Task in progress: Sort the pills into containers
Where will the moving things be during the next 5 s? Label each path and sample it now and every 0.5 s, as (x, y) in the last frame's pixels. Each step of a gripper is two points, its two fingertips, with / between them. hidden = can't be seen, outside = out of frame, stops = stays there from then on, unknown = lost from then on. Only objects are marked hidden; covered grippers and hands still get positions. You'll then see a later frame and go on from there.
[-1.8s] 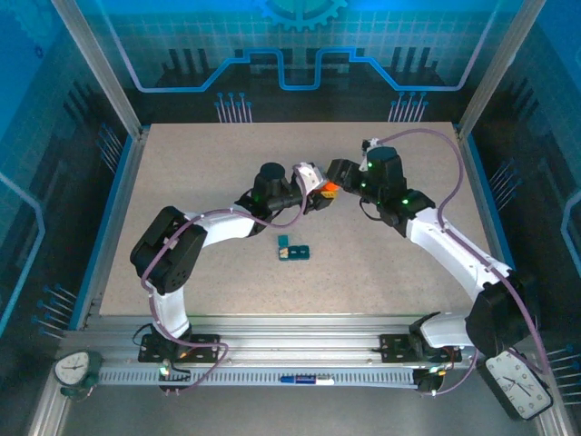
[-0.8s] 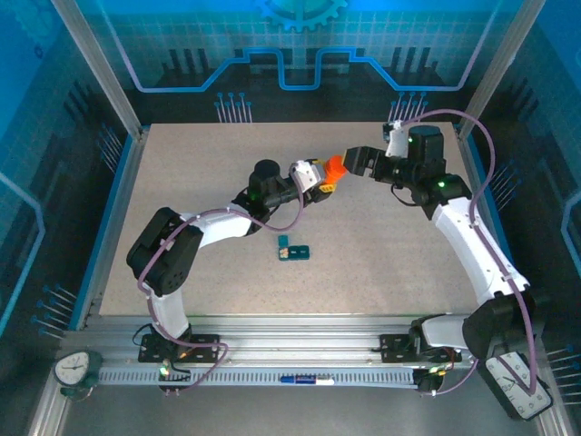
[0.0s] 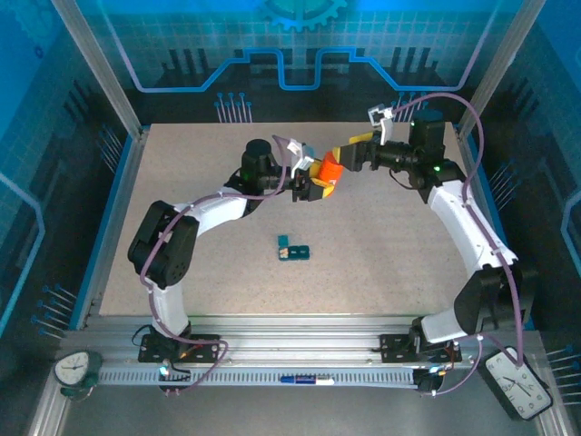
orange pill bottle: (330, 170) (330, 170) (330, 170) (330, 171) (330, 175) (331, 176) (339, 200) (353, 216) (357, 225) stops
robot's left gripper: (330, 174)/(332, 186) (331, 173)/(332, 186) (331, 174)/(332, 186) (331, 174)/(332, 186) (329, 177)/(333, 189) (330, 174)/(334, 186) (317, 175)/(329, 200) (300, 165)/(318, 187) (290, 166)/(311, 186) (279, 163)/(302, 180) (275, 173)/(278, 175)
robot's right gripper: (334, 150)/(349, 142) (328, 159)/(340, 150) (328, 160)/(335, 155) (329, 160)/(337, 157) (327, 162)/(338, 162) (329, 160)/(340, 159) (334, 185)/(346, 184) (349, 203)/(362, 202) (352, 210)/(366, 209) (345, 197)/(367, 195) (305, 230)/(324, 223)

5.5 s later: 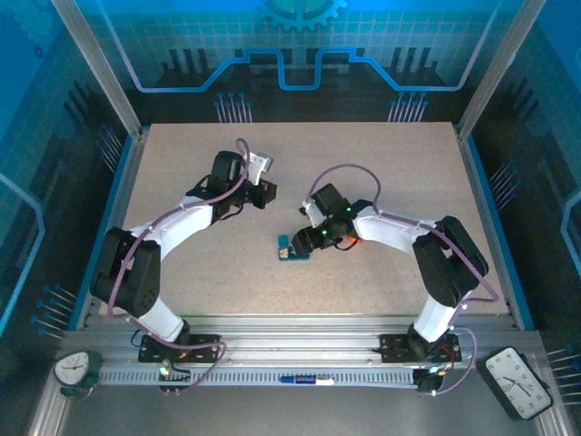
robot's left gripper: (277, 189)/(277, 189) (282, 222)/(282, 222) (283, 230)/(283, 230) (284, 234)/(284, 234) (284, 242)/(285, 242) (284, 252)/(284, 252) (284, 257)/(284, 257) stops

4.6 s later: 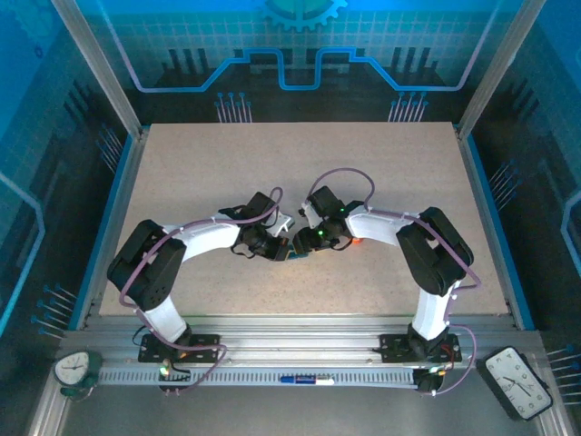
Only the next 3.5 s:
robot's left gripper: (285, 257)/(285, 257) (284, 257)/(284, 257) (284, 254)/(285, 254) (280, 210)/(280, 210) (209, 166)/(241, 170) (190, 200)/(222, 203) (198, 211)/(227, 215) (193, 200)/(222, 202)
robot's right gripper: (298, 249)/(312, 245) (298, 249)/(312, 245) (299, 246)/(313, 243) (305, 199)/(324, 197) (375, 162)/(405, 165) (398, 197)/(430, 204) (382, 213)/(413, 212) (379, 205)/(410, 203)

